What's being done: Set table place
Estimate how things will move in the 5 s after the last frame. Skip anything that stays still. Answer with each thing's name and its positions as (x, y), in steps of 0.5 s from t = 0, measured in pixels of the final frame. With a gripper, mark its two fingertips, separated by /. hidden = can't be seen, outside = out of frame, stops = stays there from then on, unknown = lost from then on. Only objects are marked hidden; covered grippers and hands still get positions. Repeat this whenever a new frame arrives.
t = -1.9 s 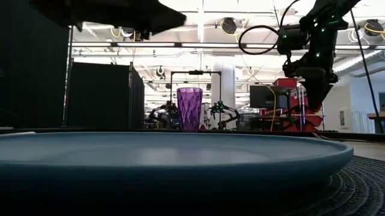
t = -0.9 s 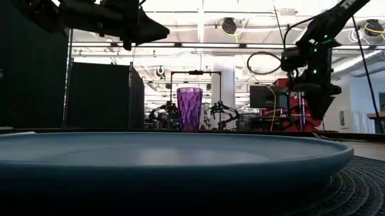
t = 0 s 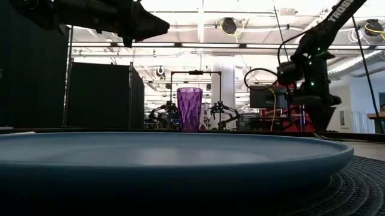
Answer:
right gripper: (322, 133)/(318, 131) (321, 135)/(318, 133) (322, 136)/(316, 134) (319, 135)/(311, 133) (318, 135)/(307, 133) (322, 137)/(312, 135) (324, 137)/(314, 135) (322, 137)/(314, 135) (319, 136)/(312, 135) (315, 132)/(310, 130) (321, 134)/(316, 133)

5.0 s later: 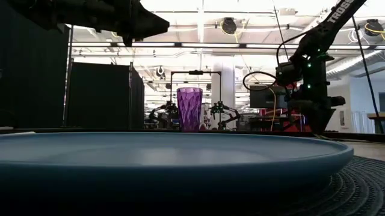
blue plate: (161, 165) (161, 165) (161, 165) (161, 165) (161, 165) (161, 165) (161, 165) (161, 165) (155, 165) (150, 164) (150, 164)
metal knife: (322, 139) (322, 139) (318, 138) (304, 136) (298, 134) (320, 136) (354, 147) (369, 155) (366, 156) (362, 155) (362, 155)
left gripper: (169, 23)/(167, 30) (169, 23)/(167, 30) (169, 23)/(167, 30) (170, 21)/(167, 28) (170, 12)/(168, 20) (168, 3)/(166, 11) (166, 8)/(164, 15) (165, 18)/(164, 25) (161, 20)/(160, 27) (157, 18)/(156, 25) (152, 14)/(152, 21)
right gripper: (321, 134)/(316, 133) (324, 137)/(317, 135) (314, 137)/(309, 136) (298, 135)/(293, 134) (291, 134)/(287, 133) (311, 137)/(305, 135) (356, 148)/(349, 146) (377, 156)/(370, 154) (369, 155)/(362, 153) (362, 136)/(355, 134) (358, 105)/(353, 104)

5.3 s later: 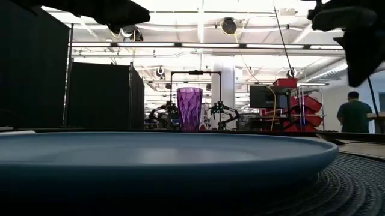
left gripper: (149, 11)/(149, 19) (150, 11)/(150, 19) (152, 6)/(152, 14) (151, 0)/(150, 5) (148, 0)/(146, 0) (151, 0)/(149, 1) stops
right gripper: (356, 87)/(351, 86) (363, 106)/(355, 104) (372, 115)/(360, 114) (355, 101)/(345, 102) (346, 101)/(338, 103) (360, 117)/(351, 117) (369, 132)/(360, 129) (363, 141)/(356, 138) (361, 145)/(356, 143) (357, 145)/(354, 144) (365, 147)/(362, 146)

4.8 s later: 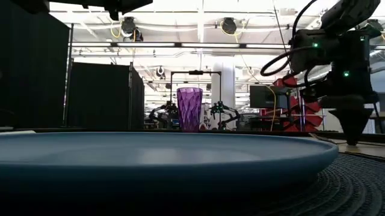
metal spoon: (345, 142) (365, 145) (369, 144) (374, 144) stops
left gripper: (153, 0)/(152, 2) (153, 0)/(152, 2) outside outside outside outside outside (138, 11)/(134, 15) (142, 19)/(138, 23) (152, 42)/(148, 46) (165, 75)/(161, 78)
right gripper: (353, 145)/(350, 144) (384, 149)/(380, 148) (384, 149)/(382, 148) (384, 148)/(384, 147) (384, 150)/(384, 148) (384, 150)/(384, 147) (365, 139)/(358, 136) (286, 109)/(278, 106) (229, 78)/(224, 74) (213, 71)/(208, 67) (204, 85)/(197, 80)

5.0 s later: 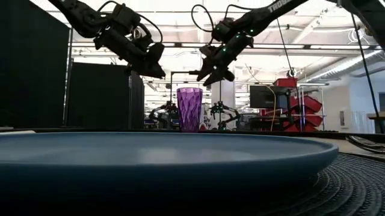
purple faceted cup: (189, 110) (194, 110) (196, 109) (212, 78) (249, 73) (266, 98) (263, 94) (263, 92) (263, 100) stops
left gripper: (165, 75)/(161, 78) (165, 77)/(159, 80) (165, 76)/(161, 79) (170, 74)/(166, 78) (173, 70)/(169, 74) (170, 52)/(166, 56) (171, 49)/(168, 53) (172, 48)/(168, 53) (172, 48)/(168, 53) (172, 48)/(168, 53) (154, 32)/(151, 36)
right gripper: (204, 85)/(197, 80) (203, 104)/(198, 98) (203, 107)/(199, 103) (217, 78)/(214, 75) (248, 74)/(246, 70) (270, 99)/(269, 93) (269, 93)/(268, 88) (269, 91)/(268, 85) (266, 100)/(265, 94) (259, 80)/(264, 72) (282, 57)/(283, 50)

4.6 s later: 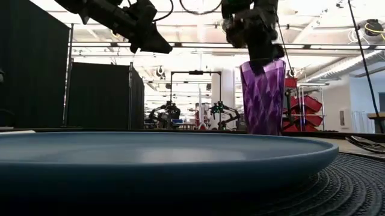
left gripper: (172, 48)/(168, 53) (150, 28)/(147, 32) (127, 8)/(125, 11) (119, 6)/(118, 10) (121, 15)/(120, 22) (121, 17)/(120, 24) stops
right gripper: (258, 76)/(263, 67) (287, 52)/(288, 46) (317, 29)/(312, 25) (318, 35)/(314, 30) (301, 61)/(302, 53) (291, 42)/(294, 35) (286, 38)/(292, 31) (295, 25)/(301, 17) (307, 31)/(317, 22) (316, 46)/(330, 36) (315, 50)/(328, 41)

